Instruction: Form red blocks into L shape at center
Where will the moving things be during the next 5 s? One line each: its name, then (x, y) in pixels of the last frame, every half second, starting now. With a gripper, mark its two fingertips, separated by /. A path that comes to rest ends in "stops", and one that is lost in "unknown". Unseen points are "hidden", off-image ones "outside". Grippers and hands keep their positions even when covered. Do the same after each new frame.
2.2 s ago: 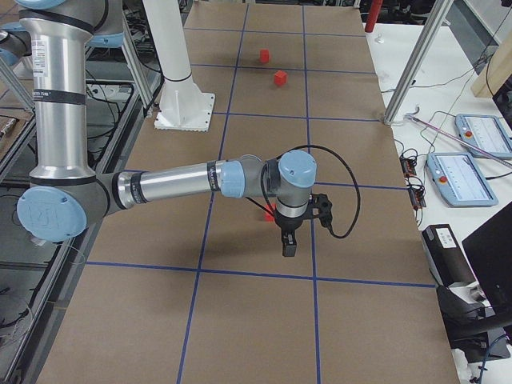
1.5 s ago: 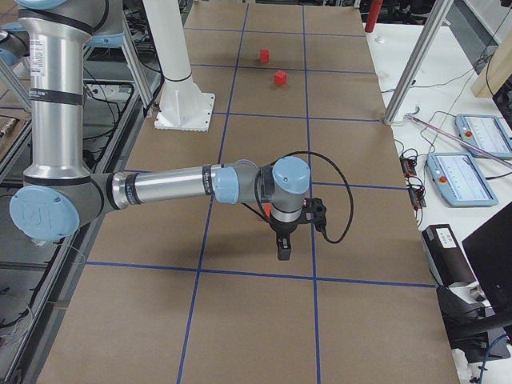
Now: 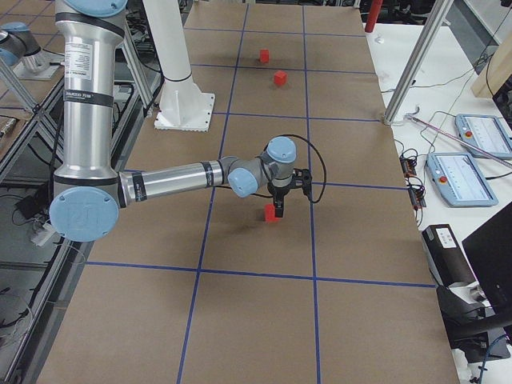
red block: (270, 213) (270, 213) (270, 213) (270, 213) (272, 195) (273, 171) (272, 144) (264, 113) (268, 113) (271, 113) (272, 113)
robot's right gripper: (278, 194)/(279, 215) (270, 196)/(272, 215) (270, 201)/(275, 219) (269, 202)/(273, 220) (270, 202)/(273, 213) (275, 169)/(277, 180) (270, 127)/(269, 137) (265, 106)/(264, 114) (270, 106)/(269, 113) stops

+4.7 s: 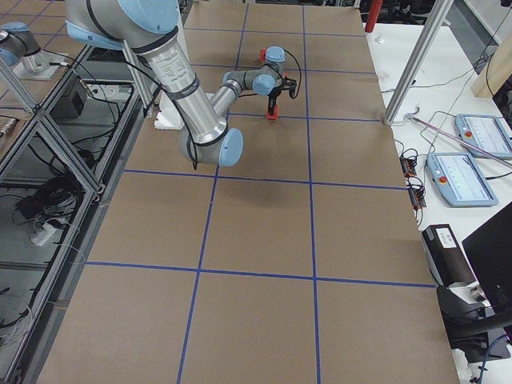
robot's left gripper: outside outside outside/(283, 0) (278, 9)/(283, 11) (273, 28)/(280, 31) (267, 50)/(279, 53) (269, 61)/(282, 65) (275, 67)/(287, 72) (278, 71)/(290, 75) (279, 72)/(290, 76) (282, 75)/(289, 78)
robot's right gripper: (272, 107)/(271, 114) (273, 107)/(272, 114) (274, 102)/(272, 114) (284, 99)/(281, 114) (298, 122)/(296, 139) (297, 134)/(297, 151) stops

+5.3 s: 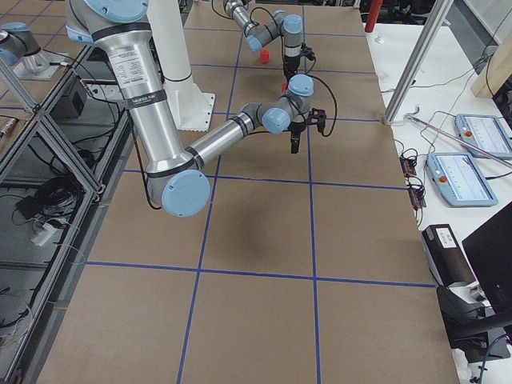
robot's left gripper: (289, 82)/(294, 87) (297, 98)/(298, 105) (292, 104)/(292, 111) (291, 105)/(290, 112) (288, 106)/(288, 113) (287, 106)/(286, 113) (287, 107)/(286, 114) (287, 107)/(286, 114) (287, 107)/(286, 114) (286, 103)/(285, 113) (280, 81)/(278, 91)

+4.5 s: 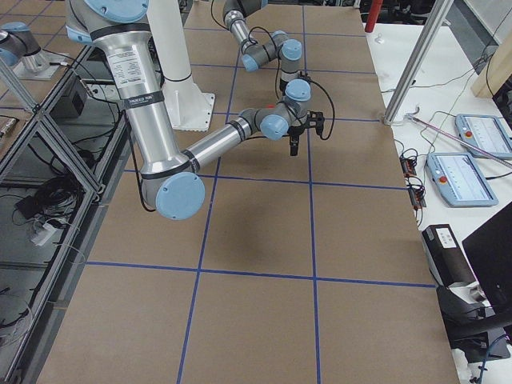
red block: hidden hidden (264, 56) (264, 56) (264, 56) (264, 56) (262, 56) (261, 55) (267, 61) (277, 72) (286, 82)
robot's left gripper: (286, 102)/(285, 113) (279, 80)/(278, 89) (275, 48)/(273, 57) (272, 36)/(272, 45) (270, 39)/(272, 48) (269, 42)/(271, 51) (267, 47)/(269, 55) (262, 54)/(263, 58) (263, 52)/(265, 56) (276, 65)/(282, 69) (284, 85)/(293, 88)

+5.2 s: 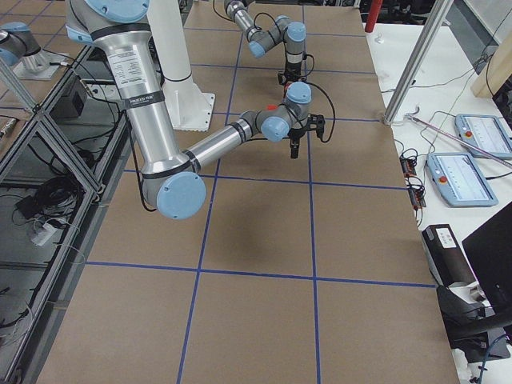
red block: (290, 86) (286, 95) (284, 98) (283, 99) stops
robot's left gripper: (286, 89)/(295, 91) (283, 97)/(293, 98) (279, 101)/(289, 102) (279, 102)/(289, 103) stops

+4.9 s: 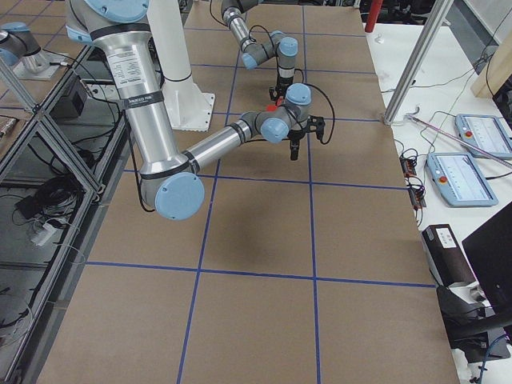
robot's left gripper: (277, 105)/(287, 106) (278, 105)/(287, 106) (278, 106)/(288, 107) (278, 106)/(288, 107) (275, 104)/(292, 106) (274, 97)/(291, 99) (265, 70)/(280, 73) (266, 37)/(277, 42) (276, 7)/(283, 13) outside outside
robot's right gripper: (294, 141)/(294, 158) (294, 141)/(294, 158) (294, 141)/(294, 159) (294, 141)/(294, 158) (294, 141)/(294, 158) (295, 140)/(294, 158) (303, 144)/(302, 162) (316, 161)/(316, 182) (324, 182)/(327, 206) (319, 197)/(324, 222) (309, 207)/(314, 233)

